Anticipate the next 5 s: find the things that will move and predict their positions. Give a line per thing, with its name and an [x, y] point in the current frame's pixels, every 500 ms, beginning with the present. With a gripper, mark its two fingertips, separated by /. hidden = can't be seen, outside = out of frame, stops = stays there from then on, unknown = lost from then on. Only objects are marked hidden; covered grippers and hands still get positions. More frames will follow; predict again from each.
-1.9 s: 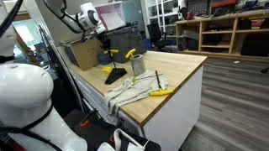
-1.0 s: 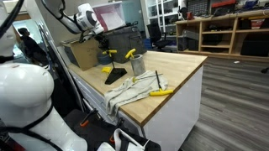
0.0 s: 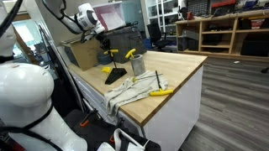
gripper: [110, 53]/[111, 52] [109, 53]/[110, 52] [109, 53]/[110, 52] [109, 54]/[110, 52] [108, 55]/[109, 54] [108, 56]/[110, 55] [109, 57]/[111, 54] [105, 58]/[111, 52] [101, 57]/[108, 50] [99, 53]/[106, 46] [110, 47]/[114, 42]

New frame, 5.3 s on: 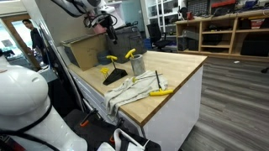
gripper: [116, 44]/[116, 40] [117, 43]/[116, 39] [118, 44]/[117, 41] [126, 48]/[124, 45] [129, 46]/[124, 44] [128, 45]/[121, 44] [128, 48]/[120, 47] [129, 48]/[121, 47] [132, 50]/[124, 50] [134, 54]/[127, 54] [132, 55]/[129, 55]

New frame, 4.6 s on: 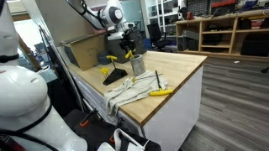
gripper: [134, 54]/[128, 54] [132, 55]/[129, 55] [132, 55]/[129, 55] [137, 53]/[130, 53] [135, 53]/[133, 53] [136, 52]/[130, 53] [136, 52]/[128, 53] [135, 52]/[125, 54] [134, 51]/[125, 53] [134, 48]/[127, 47] [130, 48]/[128, 45]

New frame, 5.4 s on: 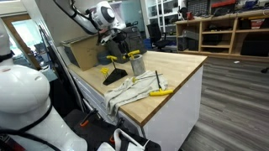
gripper: [128, 57]/[129, 53] [128, 58]/[132, 53] [128, 57]/[132, 52] [130, 54]/[131, 50] [133, 55]/[131, 51] [136, 52]/[131, 49] [134, 50]/[126, 49] [136, 51]/[127, 51] [137, 53]/[128, 54] [138, 54]/[129, 56] [137, 56]/[133, 57]

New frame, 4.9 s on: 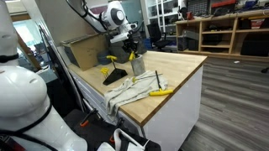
yellow T-handle hex key: [134, 61] [134, 60] [133, 56] [129, 46] [121, 39] [114, 40] [113, 44] [114, 47] [114, 50] [113, 53] [113, 55]
gripper: [137, 56]/[132, 57] [136, 57]/[134, 57] [135, 52]/[133, 52] [128, 41]/[127, 41] [119, 34]/[119, 33] [110, 35]/[111, 34] [111, 41]/[113, 41] [113, 43]/[115, 42] [112, 45]/[113, 45] [111, 49]/[113, 49] [111, 51]/[113, 51]

